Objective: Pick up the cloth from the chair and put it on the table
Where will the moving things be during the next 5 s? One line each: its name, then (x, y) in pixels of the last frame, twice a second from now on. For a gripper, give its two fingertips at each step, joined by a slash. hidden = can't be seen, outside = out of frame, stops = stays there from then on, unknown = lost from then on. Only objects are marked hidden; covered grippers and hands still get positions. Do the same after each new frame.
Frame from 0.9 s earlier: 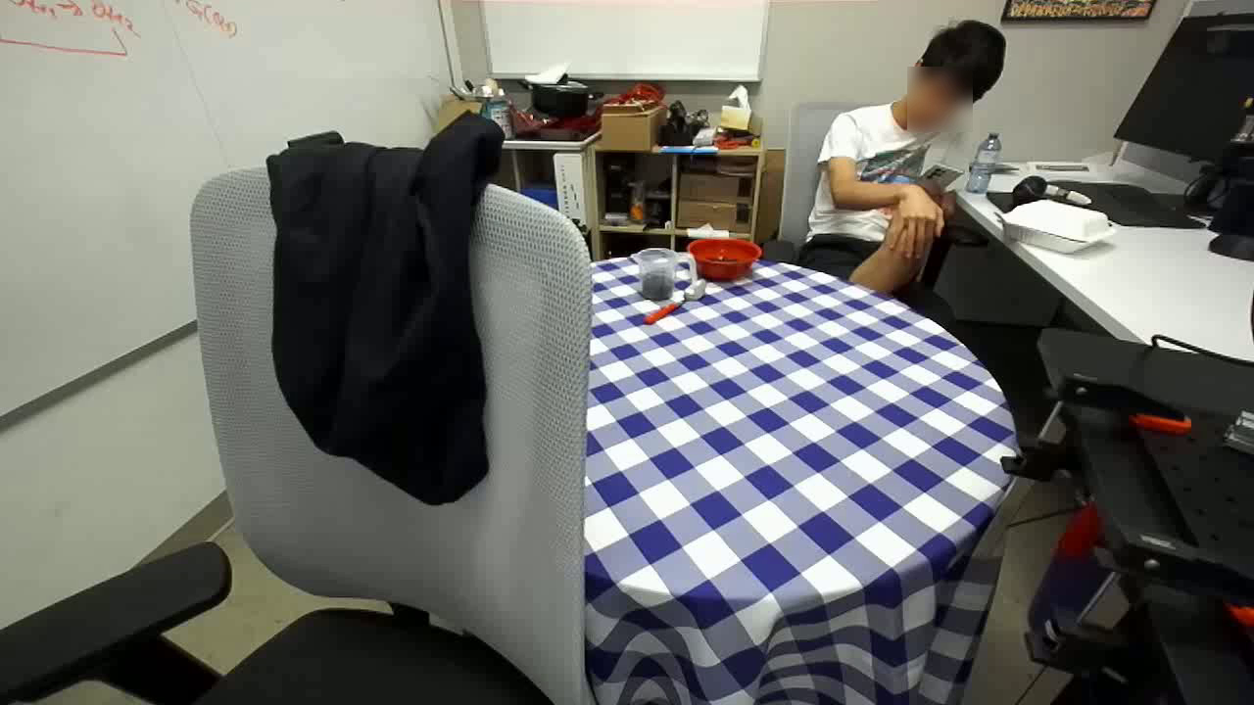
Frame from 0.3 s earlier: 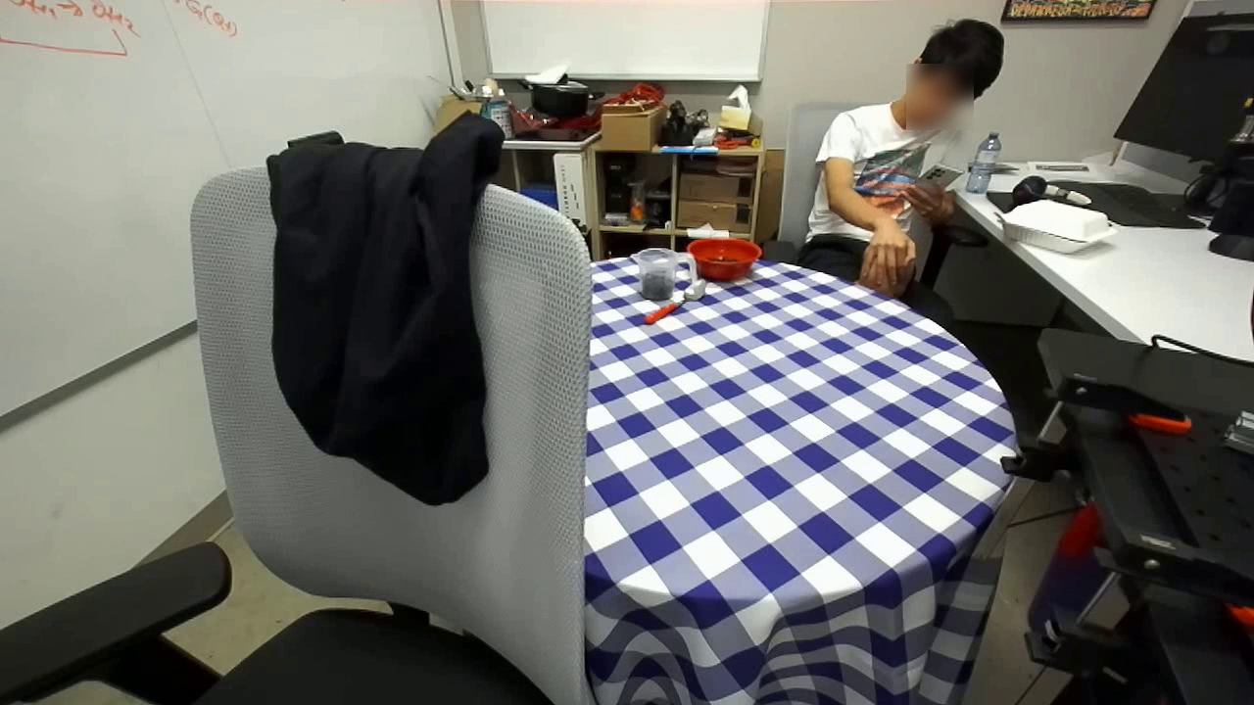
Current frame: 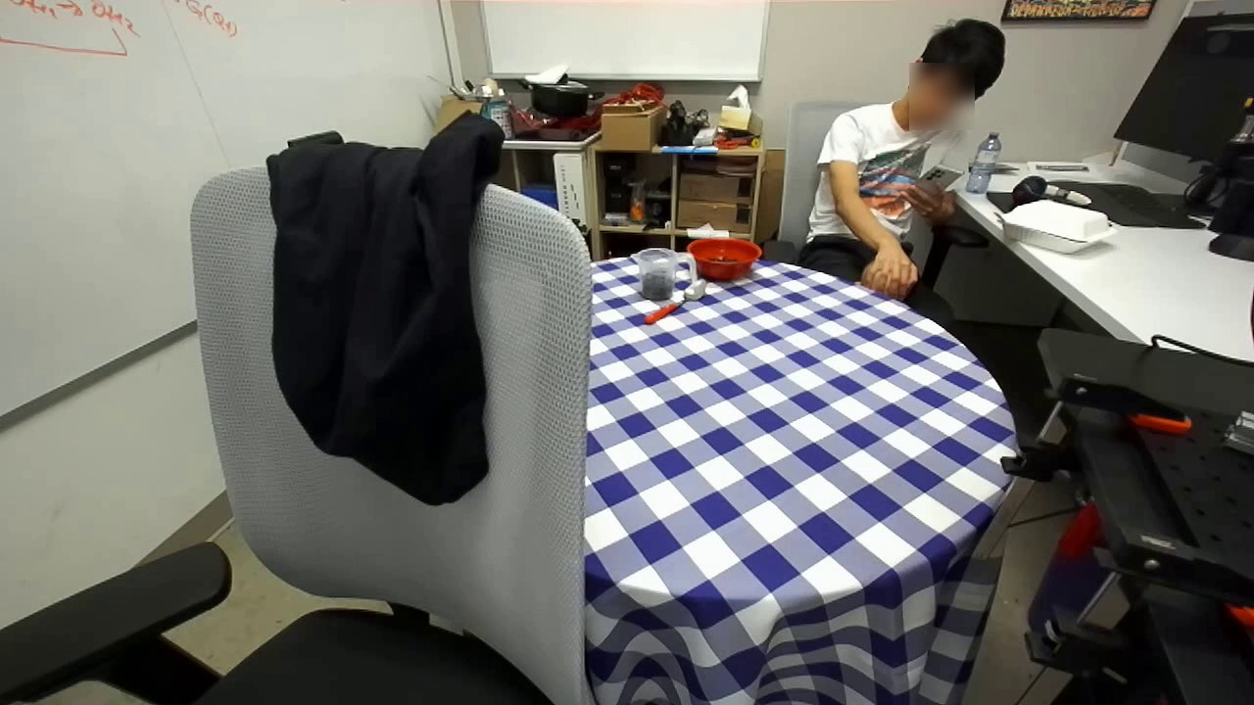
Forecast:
black cloth: (386, 300) (386, 300) (386, 300) (386, 300) (386, 300) (386, 300) (386, 300) (388, 300) (401, 279) (447, 229) (543, 181)
black robot gripper: outside (649, 22)/(690, 8) (616, 26)/(655, 19) (555, 38)/(599, 37) (490, 52)/(543, 53) (455, 83)/(507, 80) (442, 127)/(486, 115) (438, 150)/(467, 136) (456, 100)/(465, 95) (470, 39)/(480, 35) outside

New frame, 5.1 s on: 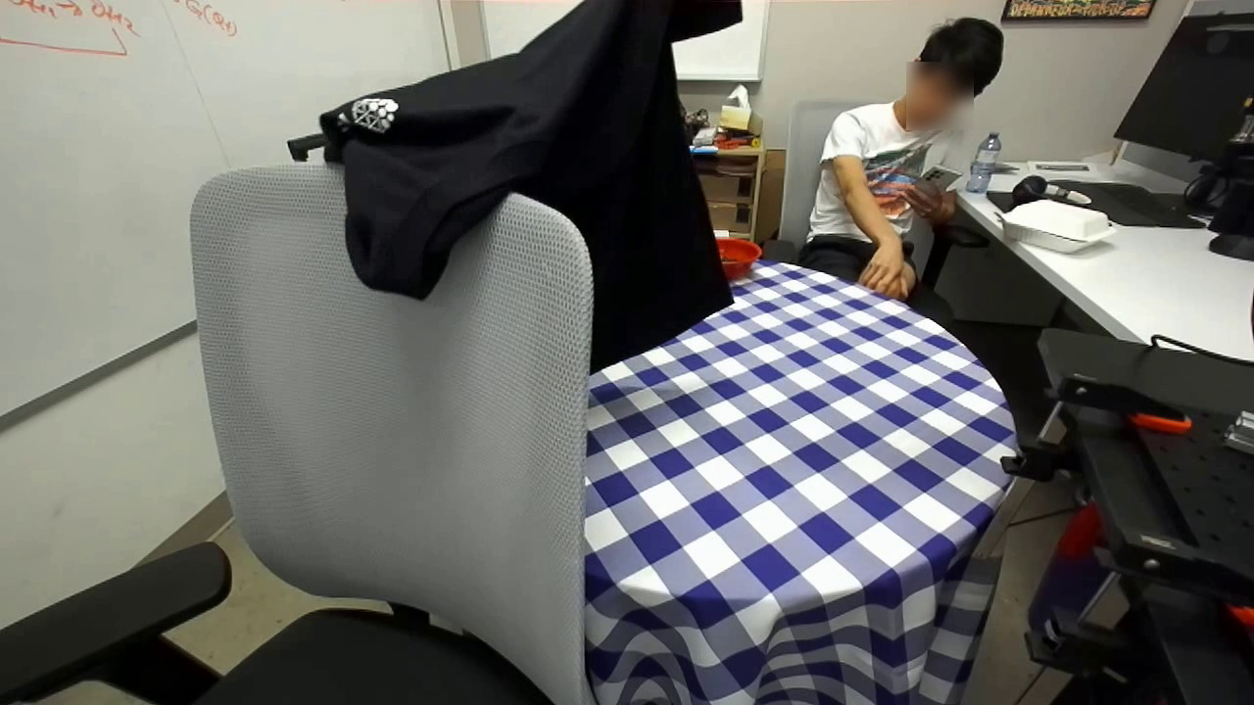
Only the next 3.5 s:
black cloth: (568, 168) (759, 231) (872, 238) (903, 246) (858, 260) (753, 298) (696, 346) (684, 366)
black robot gripper: outside outside outside outside outside outside (591, 128)/(601, 124) (556, 170)/(566, 166)

